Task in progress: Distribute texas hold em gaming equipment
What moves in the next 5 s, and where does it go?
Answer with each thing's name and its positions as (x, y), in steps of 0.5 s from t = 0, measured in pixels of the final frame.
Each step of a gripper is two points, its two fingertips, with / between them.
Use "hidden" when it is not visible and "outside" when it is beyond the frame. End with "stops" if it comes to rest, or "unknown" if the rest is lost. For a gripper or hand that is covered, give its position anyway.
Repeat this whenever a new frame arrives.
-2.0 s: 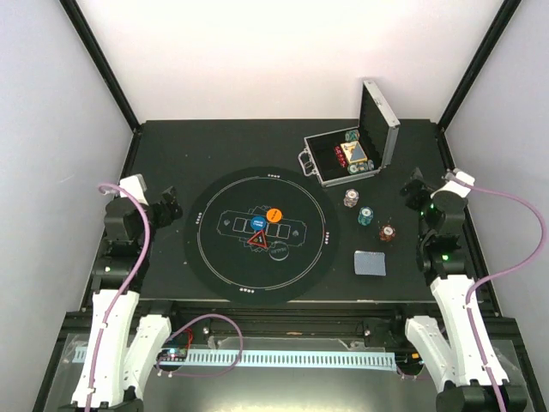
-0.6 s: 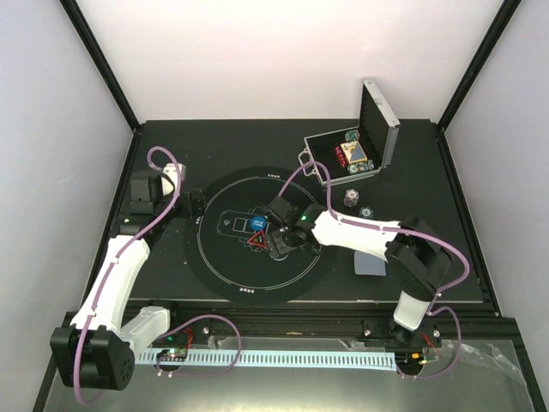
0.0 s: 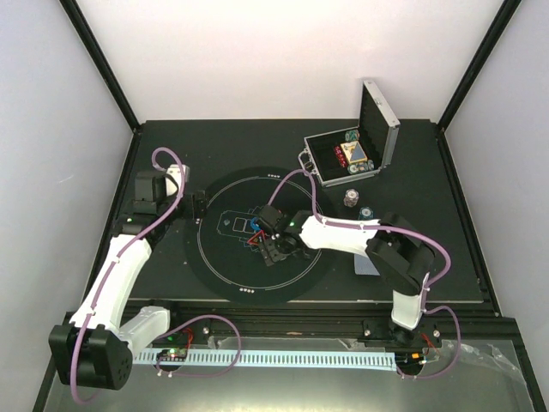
clear round dealer button: (279, 251) (279, 251) (279, 251) (279, 251) hidden hidden hidden (244, 277) stops
robot's right gripper: (267, 255)/(290, 243) (261, 257)/(282, 244) (269, 251)/(288, 239) (270, 255)/(288, 245) (268, 261)/(283, 250) (238, 284)/(251, 270) (235, 273)/(257, 254) (244, 247)/(269, 234) (245, 244)/(268, 233) (251, 240)/(268, 232) (300, 238)/(319, 234)

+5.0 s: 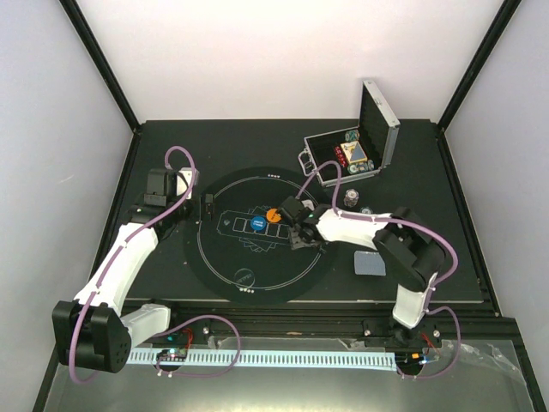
blue small blind button: (258, 223) (258, 223) (258, 223) (258, 223) hidden (256, 223) (224, 220) (206, 219) (198, 218) hidden hidden
robot's left gripper: (186, 200)/(216, 203) (186, 201)/(216, 204) (222, 219)/(250, 225) (246, 225)/(269, 233) (249, 219)/(268, 225) (247, 218)/(264, 223) (214, 215)/(230, 216) (188, 219)/(206, 218) (192, 211)/(219, 210) (256, 211)/(281, 219) (263, 218)/(283, 225)
robot's right gripper: (299, 238)/(317, 234) (311, 234)/(330, 231) (307, 218)/(337, 214) (327, 201)/(358, 201) (325, 206)/(356, 205) (325, 206)/(356, 205) (325, 206)/(355, 205) (324, 206)/(354, 205) (322, 207)/(352, 205) (330, 203)/(362, 201) (332, 204)/(364, 203)

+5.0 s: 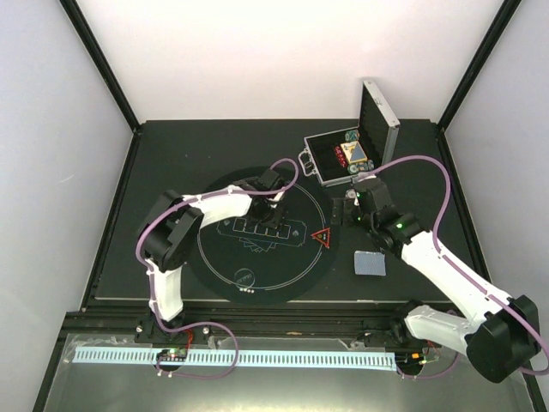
robot's left gripper: (263, 219)/(283, 225) (264, 215)/(278, 220) (260, 197)/(273, 199) (262, 185)/(275, 187) (266, 178)/(279, 180) (261, 175)/(285, 178) (204, 154)/(235, 156) (173, 196)/(206, 197) stops
robot's right gripper: (332, 204)/(364, 203) (332, 204)/(363, 203) (330, 206)/(361, 205) (326, 199)/(358, 198) (329, 197)/(360, 196) (339, 190)/(372, 190) (354, 204)/(386, 204) (344, 194)/(373, 190) (341, 194)/(362, 190) (347, 197)/(361, 194) (348, 197)/(359, 195)

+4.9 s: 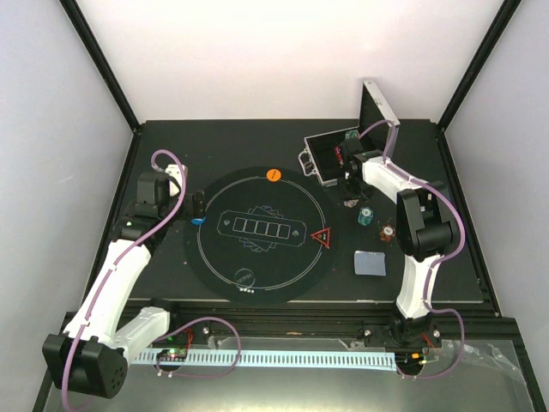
robot's right gripper: (348, 197)/(359, 195) (349, 195)/(360, 193) (317, 208)/(327, 204) (265, 268)/(273, 259) (257, 287)/(264, 277) (256, 295)/(266, 281) (255, 273)/(274, 253) (335, 205)/(360, 201) (343, 199)/(364, 196) (345, 198)/(358, 196) (346, 198)/(357, 196)

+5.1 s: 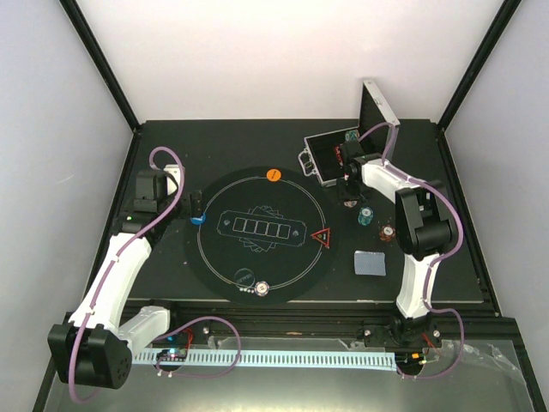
robot's left gripper: (169, 196)/(202, 197) (170, 197)/(202, 197) (130, 204)/(164, 195) (129, 205)/(163, 195) (129, 205)/(163, 195) (124, 208)/(157, 197) (125, 208)/(158, 197) (129, 207)/(161, 196) (148, 198)/(181, 194) (154, 200)/(186, 196) (155, 200)/(187, 196)
robot's right gripper: (346, 197)/(357, 196) (297, 210)/(307, 205) (227, 232)/(235, 225) (204, 234)/(212, 226) (196, 233)/(204, 225) (195, 237)/(204, 229) (192, 238)/(202, 228) (185, 241)/(203, 224) (266, 195)/(293, 180) (348, 197)/(376, 195) (342, 197)/(364, 193)

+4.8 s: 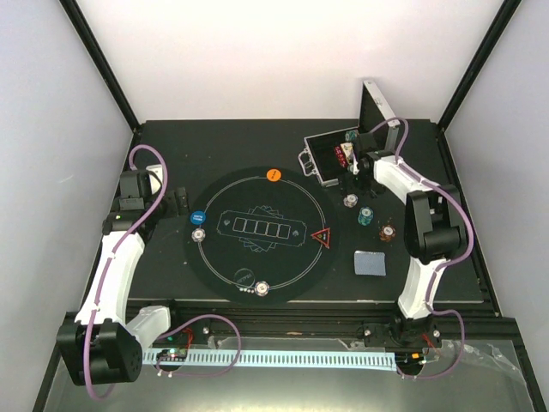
purple and white poker chips: (351, 200) (351, 200) (351, 200) hidden hidden hidden hidden hidden hidden (288, 182) (288, 182)
robot's right gripper: (345, 193)/(370, 190) (339, 202)/(358, 198) (341, 204)/(356, 201) (346, 203)/(356, 201) (344, 194)/(355, 192) (295, 190)/(305, 186) (289, 190)/(298, 186) (285, 186)/(295, 182) (285, 185)/(294, 181) (281, 186)/(297, 178) (317, 178)/(345, 171)

